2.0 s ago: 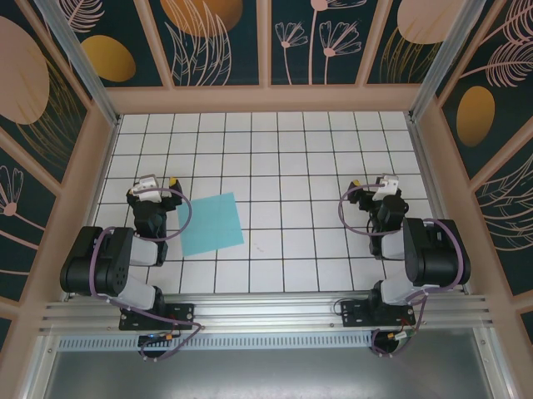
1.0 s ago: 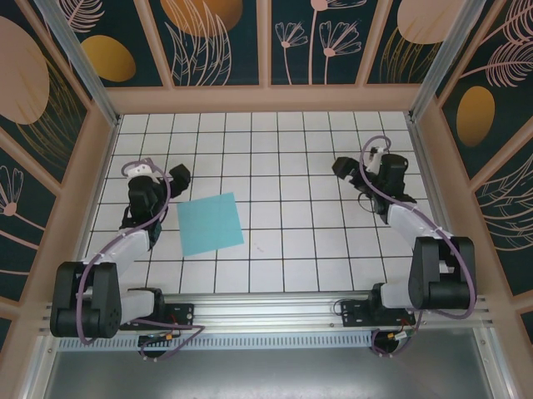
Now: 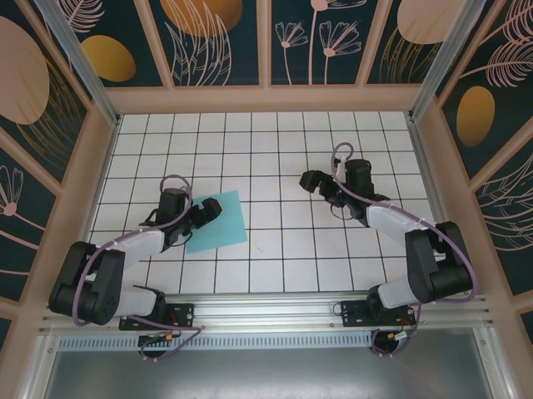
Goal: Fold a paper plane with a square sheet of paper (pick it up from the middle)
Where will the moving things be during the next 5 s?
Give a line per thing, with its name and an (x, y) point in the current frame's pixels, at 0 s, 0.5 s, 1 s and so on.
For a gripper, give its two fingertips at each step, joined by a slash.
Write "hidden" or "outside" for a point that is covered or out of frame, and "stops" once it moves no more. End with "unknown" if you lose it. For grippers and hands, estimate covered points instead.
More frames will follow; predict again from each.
light blue paper sheet: (214, 221) (251, 218) (278, 216) (284, 216) stops
robot's left gripper: (198, 221)/(218, 208) (236, 214)/(257, 205) (267, 212)/(289, 204) (229, 197)/(253, 186) (205, 199)/(229, 186) (204, 196)/(228, 184) (210, 202)/(234, 191) stops
robot's right gripper: (302, 180)/(320, 190) (309, 188)/(329, 200) (319, 190)/(336, 203) (284, 197)/(299, 203) (281, 207)/(296, 213) (275, 197)/(297, 199) (275, 208)/(298, 210) (273, 212)/(298, 212) (274, 213)/(298, 212) (275, 212)/(296, 212) (276, 207)/(288, 208)

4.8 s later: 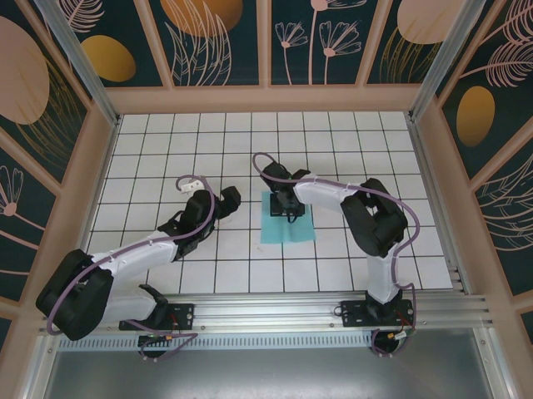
robot's left gripper: (209, 202)/(233, 191) (210, 200)/(234, 189) (218, 197)/(241, 187) (234, 194)/(255, 188) (249, 192)/(267, 188) stops
robot's right gripper: (278, 211)/(292, 211) (271, 192)/(281, 194) (280, 197)/(291, 203) (294, 197)/(309, 206) (301, 205)/(317, 213) stops

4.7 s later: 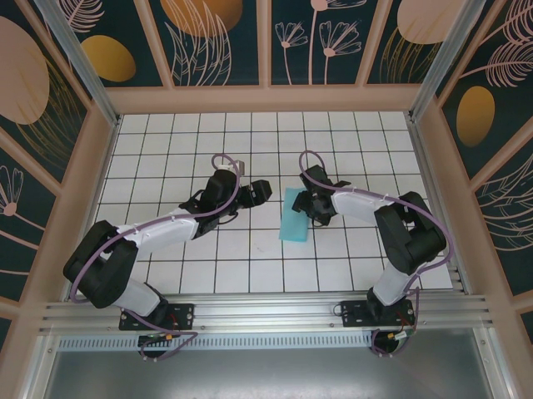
robot's left gripper: (250, 191)/(268, 187) (255, 194)/(270, 190) (278, 197)/(278, 197) (287, 202)/(287, 202) (287, 208)/(287, 208) stops
robot's right gripper: (300, 208)/(318, 216) (300, 208)/(319, 217) (301, 208)/(319, 217) (300, 208)/(319, 217) (300, 208)/(319, 217) (300, 209)/(318, 217) (300, 208)/(318, 216) (299, 206)/(317, 215) (298, 201)/(300, 202) (301, 214)/(303, 216) (303, 219)/(307, 221)

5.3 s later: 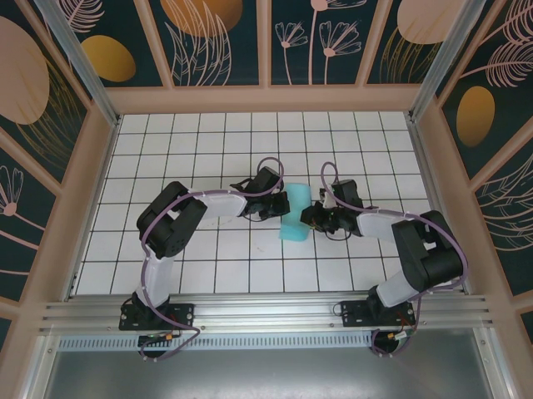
robot's right gripper: (300, 219)/(303, 220) (300, 227)/(303, 229) (300, 234)/(303, 236) (299, 233)/(302, 235) (300, 234)/(303, 236) (302, 215)/(305, 217) (301, 204)/(304, 206) (303, 206)/(307, 208) (304, 198)/(308, 200) (306, 188)/(309, 190) (307, 189)/(310, 191)

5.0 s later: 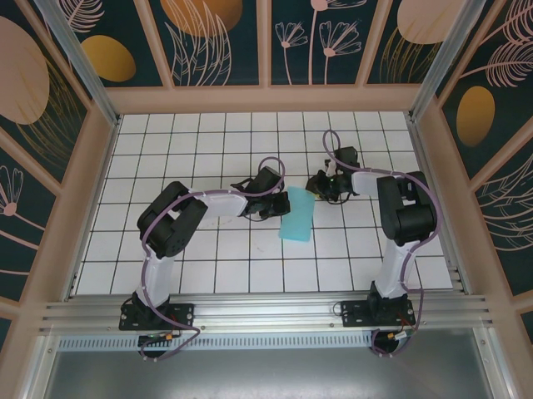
robot's left gripper: (287, 210)/(287, 209) (287, 210)/(287, 209) (287, 209)/(287, 209) (287, 209)/(287, 209) (287, 209)/(287, 209) (287, 209)/(287, 209) (287, 209)/(287, 209) (287, 209)/(287, 209) (287, 209)/(287, 209) (283, 205)/(284, 204) (271, 203)/(273, 203)
robot's right gripper: (307, 189)/(310, 191) (309, 186)/(313, 188) (310, 183)/(314, 185) (306, 191)/(309, 194) (305, 190)/(309, 193) (302, 211)/(305, 213) (302, 218)/(305, 220) (300, 230)/(304, 232) (301, 238)/(305, 241) (311, 211)/(319, 216) (307, 211)/(315, 215)

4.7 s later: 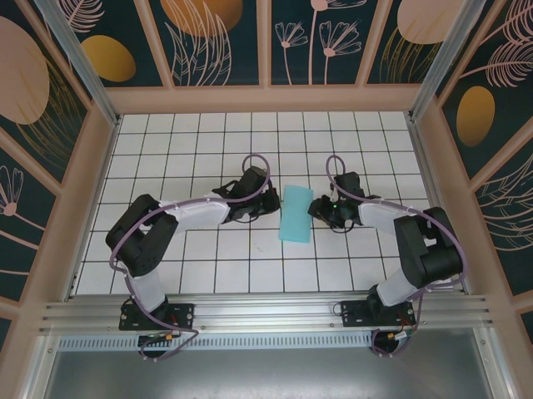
light blue paper sheet: (297, 214) (294, 214) (286, 211) (284, 209) stops
robot's left gripper: (277, 204)/(278, 203) (272, 202)/(276, 201) (269, 202)/(275, 200) (263, 207)/(270, 204) (264, 206)/(272, 203) (265, 211)/(273, 207) (269, 212)/(276, 208) (274, 211)/(280, 207) (279, 206)/(281, 205) stops
robot's right gripper: (310, 212)/(318, 217) (304, 210)/(311, 215) (294, 206)/(301, 209) (294, 202)/(303, 205) (296, 209)/(303, 212) (295, 208)/(300, 210) (296, 210)/(300, 212) (298, 211)/(302, 213) (303, 211)/(309, 213) (298, 209)/(310, 212) (281, 232)/(294, 228)

